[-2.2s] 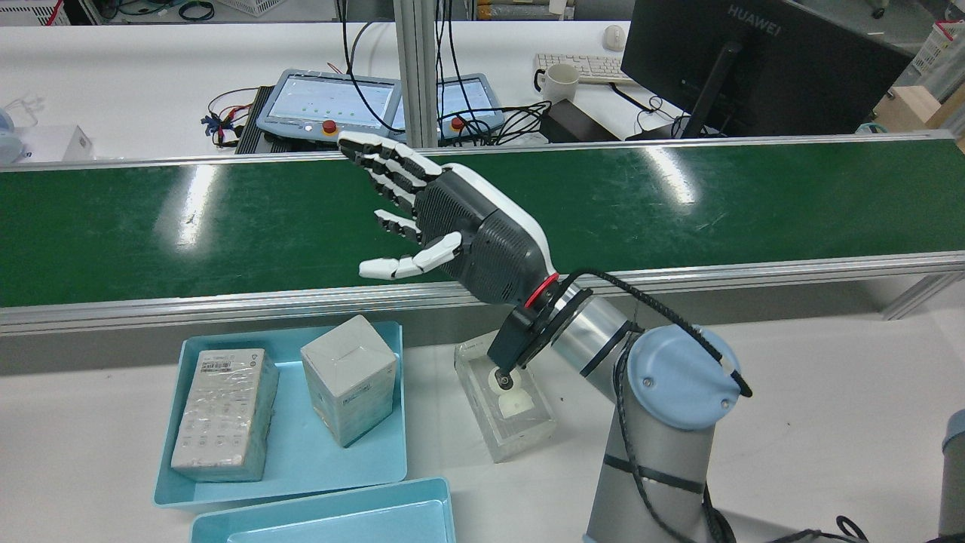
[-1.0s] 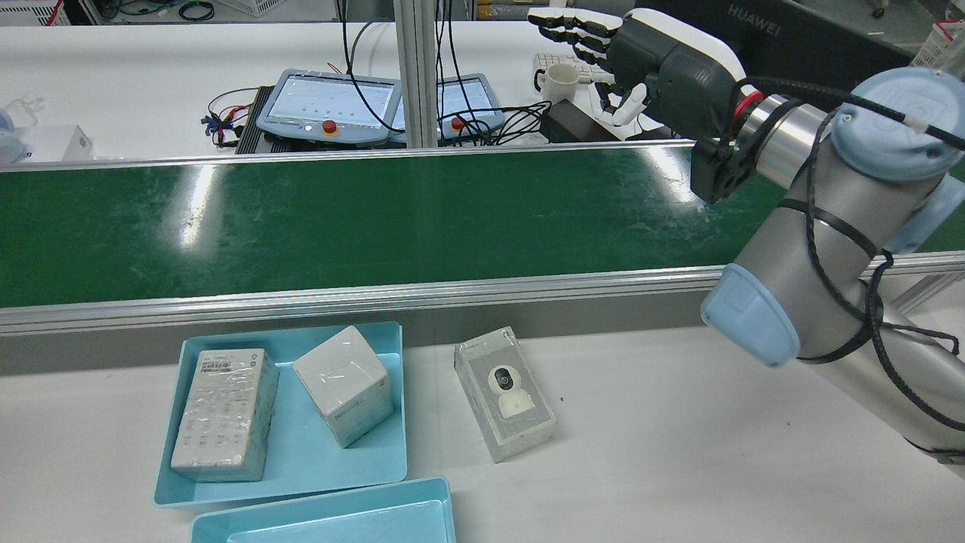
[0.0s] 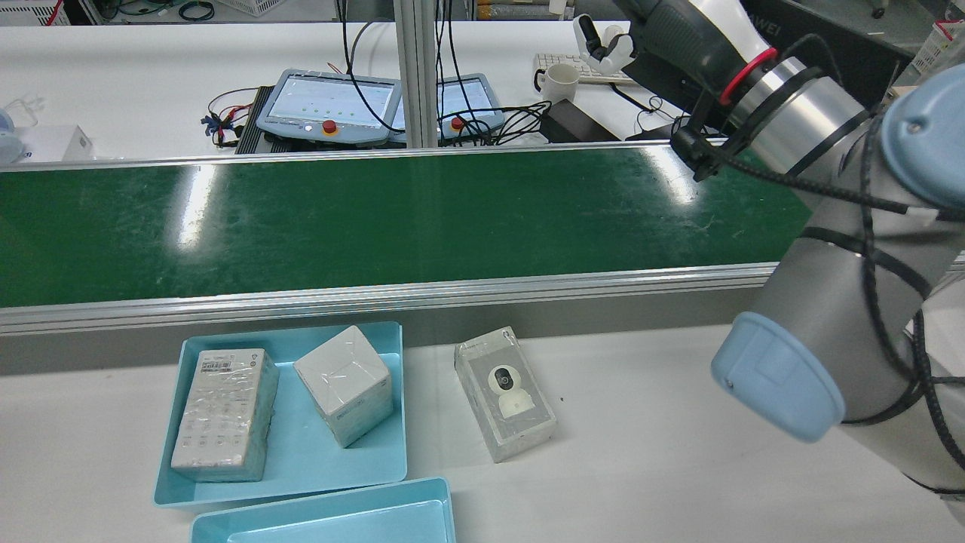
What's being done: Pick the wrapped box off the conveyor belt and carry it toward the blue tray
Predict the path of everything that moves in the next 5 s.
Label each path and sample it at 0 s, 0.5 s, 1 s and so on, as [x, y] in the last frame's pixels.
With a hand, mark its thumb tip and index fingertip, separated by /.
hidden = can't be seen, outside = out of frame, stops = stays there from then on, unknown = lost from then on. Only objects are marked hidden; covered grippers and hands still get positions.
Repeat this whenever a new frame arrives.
plastic-wrapped white box: hidden [3, 204] [14, 196] [25, 189] [36, 181] [54, 178] [71, 175] [99, 174] [131, 173] [162, 172] [192, 170]
five-fingered robot hand: [581, 21]/[562, 0] [570, 150]/[488, 48] [632, 132]/[577, 32] [695, 113]/[668, 17] [758, 94]/[758, 1] [759, 90]/[761, 0] [758, 86]/[761, 0] [730, 114]/[704, 1] [745, 88]/[736, 1] [761, 61]/[771, 0] [772, 57]/[781, 0]

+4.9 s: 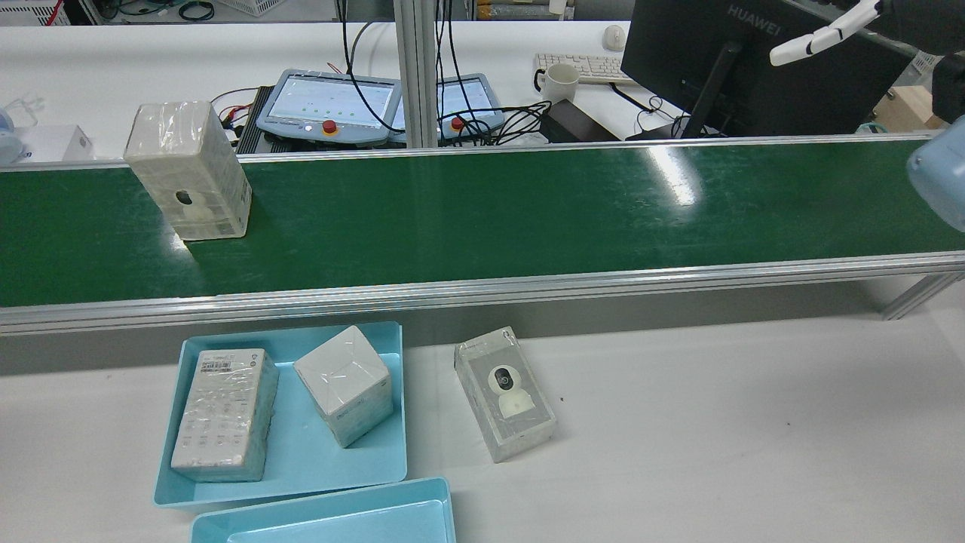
plastic-wrapped white box: [188, 170] [220, 169] [250, 167] [279, 166] [309, 165] [338, 164] [368, 163] [396, 161] [425, 161] [456, 160] [486, 158]
five-fingered robot hand: [772, 57]/[781, 0] [772, 56]/[781, 0] [770, 59]/[778, 0] [761, 72]/[761, 2] [750, 85]/[744, 4] [748, 98]/[738, 5] [782, 101]/[774, 1] [775, 99]/[719, 4] [767, 131]/[714, 0] [752, 132]/[702, 4] [680, 158]/[625, 34]

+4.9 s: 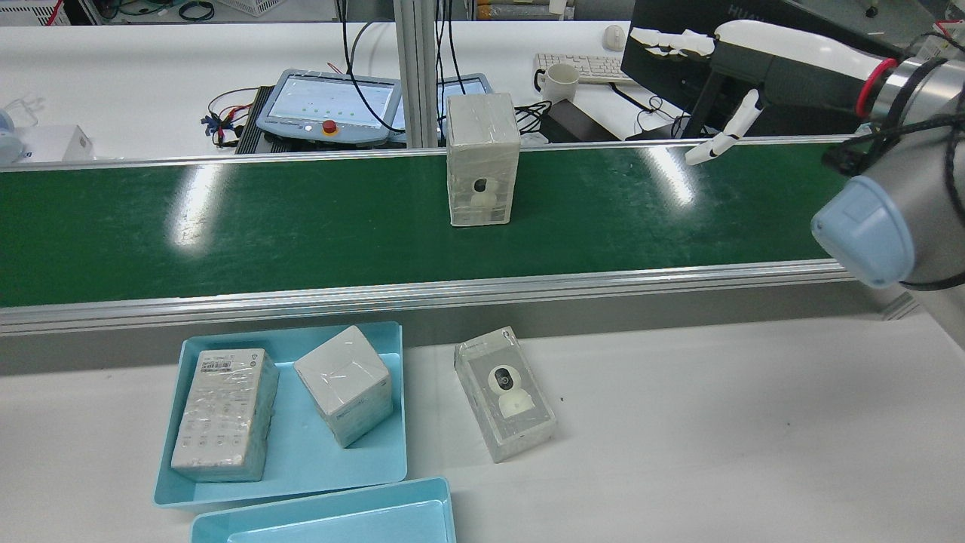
plastic-wrapped white box: [482, 158] [508, 158] [535, 157] [563, 155] [588, 155] [615, 154] [641, 152] [659, 152] [691, 151] [707, 150] [721, 149]
five-fingered robot hand: [688, 158]/[632, 33] [628, 158]/[578, 38] [604, 166]/[554, 44] [594, 160]/[546, 41] [601, 167]/[556, 46] [625, 159]/[582, 53] [683, 122]/[609, 82] [646, 182]/[591, 82] [703, 108]/[677, 7] [736, 102]/[707, 2] [778, 100]/[749, 2]

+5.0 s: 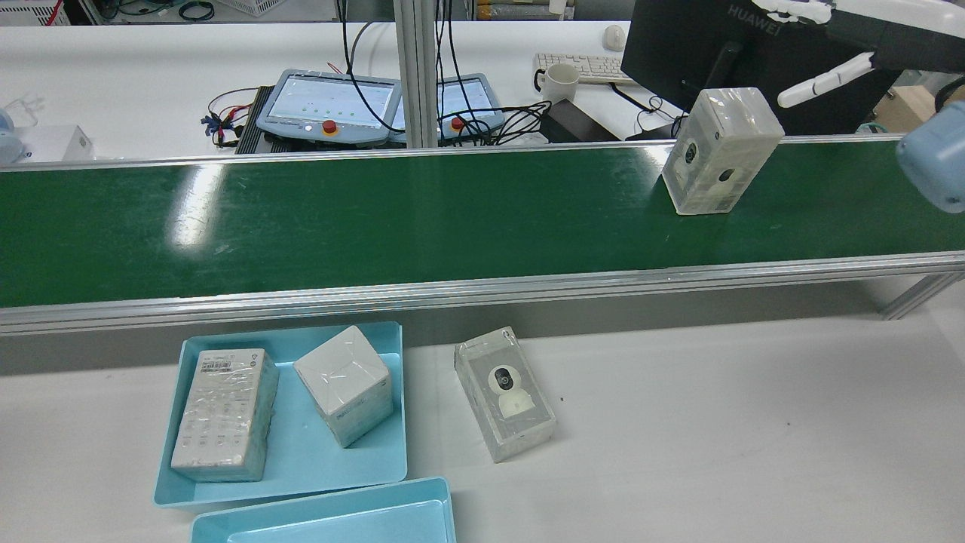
plastic-wrapped white box: [722, 149] [757, 149] [785, 148] [796, 141] [832, 146] [859, 147] [880, 146] [898, 145] [915, 144] [930, 144] [940, 149]
five-fingered robot hand: [781, 100]/[752, 2] [801, 122]/[773, 42] [793, 152]/[762, 64] [838, 114]/[797, 78] [913, 61]/[884, 70] outside outside outside outside outside outside

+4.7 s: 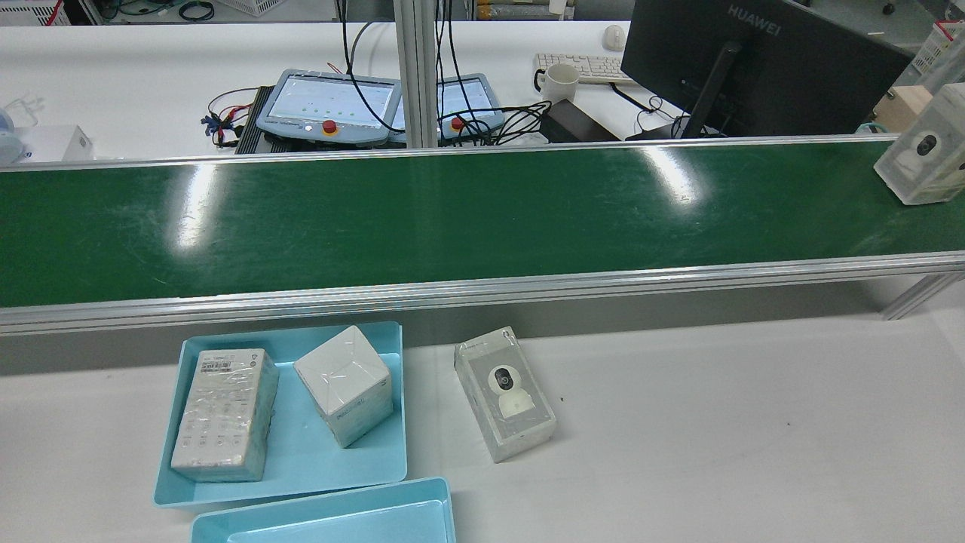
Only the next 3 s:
plastic-wrapped white box: [936, 145] [944, 152] [950, 160] [955, 166] [955, 168] [950, 170] [934, 174]

